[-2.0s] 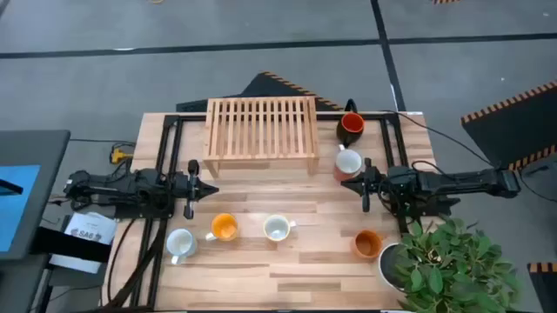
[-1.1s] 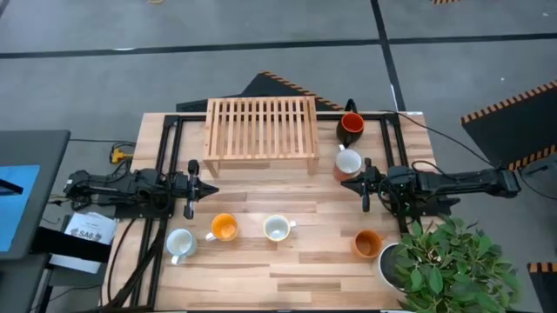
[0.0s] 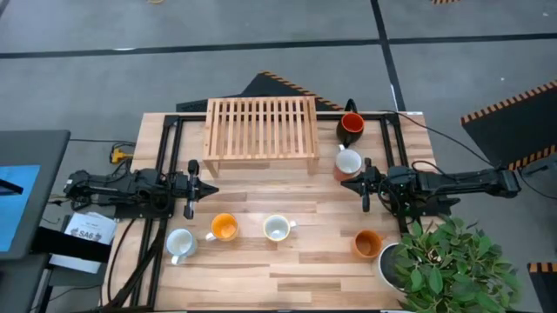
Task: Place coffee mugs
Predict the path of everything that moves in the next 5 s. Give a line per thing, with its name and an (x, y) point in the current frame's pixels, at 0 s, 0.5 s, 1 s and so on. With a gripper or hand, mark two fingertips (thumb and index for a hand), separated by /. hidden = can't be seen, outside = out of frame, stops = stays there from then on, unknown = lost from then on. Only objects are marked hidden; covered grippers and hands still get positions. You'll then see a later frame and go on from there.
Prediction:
robot's right gripper: (341, 185)/(341, 183) (341, 185)/(341, 183) (341, 185)/(341, 183) (341, 185)/(341, 183) (341, 185)/(341, 183) (341, 185)/(341, 183) (347, 167)/(346, 166) (342, 134)/(345, 132) (356, 129)/(368, 130) (357, 127)/(368, 129) (365, 128)/(366, 129)

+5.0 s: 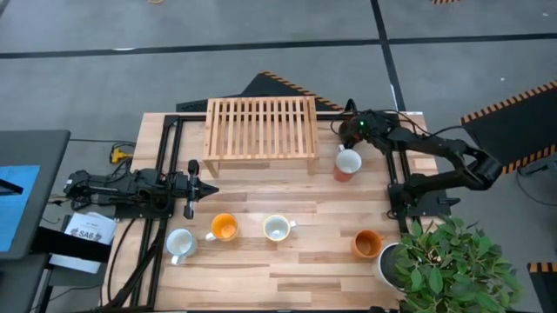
black mug with red interior: (351, 130) (343, 119) (319, 116) (303, 110) (303, 109) (304, 108) (303, 106) stops
robot's right gripper: (365, 128)/(366, 129) (355, 115)/(357, 115) (337, 102)/(339, 101) (317, 100)/(318, 99) (317, 101)/(319, 100) (317, 100)/(320, 99) (312, 97)/(317, 94) (310, 94)/(315, 92) (307, 94)/(317, 89) (309, 90)/(319, 84) (329, 115)/(338, 108)

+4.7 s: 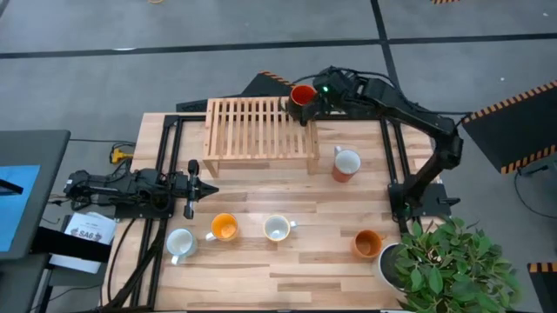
coral mug with white interior: (346, 165) (346, 165) (346, 165) (346, 165) (338, 162) (326, 157) (315, 153) (305, 146) (307, 139) stops
robot's right gripper: (316, 97)/(325, 90) (339, 131)/(348, 123) (353, 161)/(362, 156) (353, 163)/(362, 159) (355, 162)/(358, 160) (356, 146)/(357, 145) (331, 138)/(332, 136) (311, 139)/(312, 138) (315, 127)/(317, 126) stops

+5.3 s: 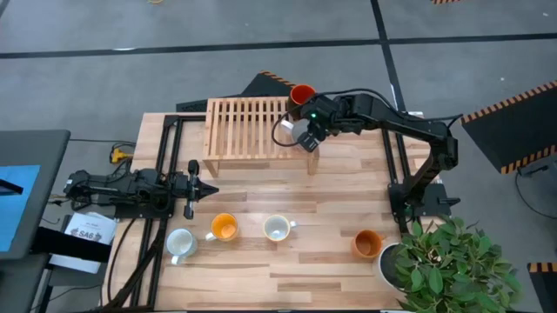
robot's right gripper: (310, 128)/(312, 125) (309, 130)/(311, 128) (309, 130)/(311, 128) (309, 128)/(312, 125) (307, 126)/(311, 123) (306, 124)/(314, 117) (311, 114)/(319, 107) (337, 124)/(346, 117) (328, 134)/(334, 126) (314, 151)/(318, 141) (318, 157)/(321, 147)

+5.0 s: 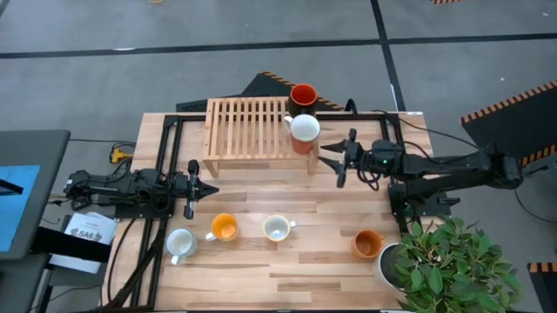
yellow mug with white handle: (225, 227) (225, 227) (225, 227) (225, 227) (224, 215) (228, 190) (247, 124) (268, 104) (270, 106) stops
operator's left hand: outside outside outside outside outside outside outside (247, 305)/(229, 297) (251, 302)/(231, 294) (253, 298)/(234, 290) (259, 293)/(232, 284)
robot's left gripper: (219, 190)/(219, 190) (219, 186)/(219, 187) (220, 192)/(219, 203) (224, 212)/(223, 223) (223, 214)/(224, 221) (227, 168)/(227, 168) (248, 104)/(248, 104) (267, 92)/(267, 92) (268, 95)/(268, 95) (268, 94)/(269, 95) (270, 89)/(272, 94)
robot's right gripper: (318, 157)/(321, 147) (332, 163)/(333, 153) stops

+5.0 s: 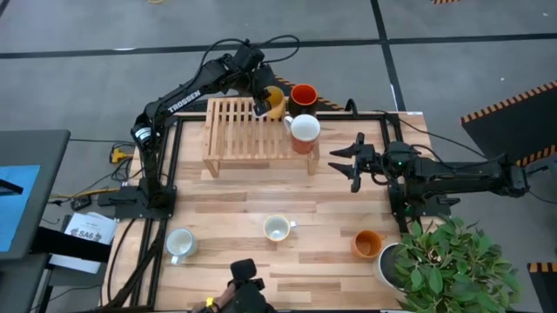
robot's left gripper: (270, 89)/(272, 94) (268, 84)/(271, 93) (273, 85)/(275, 95) (272, 74)/(276, 84) (269, 83)/(271, 92) (259, 108)/(259, 119) (238, 151)/(238, 162) (232, 172)/(231, 184) (227, 190)/(222, 201) (196, 222)/(194, 233) (189, 225)/(185, 236)

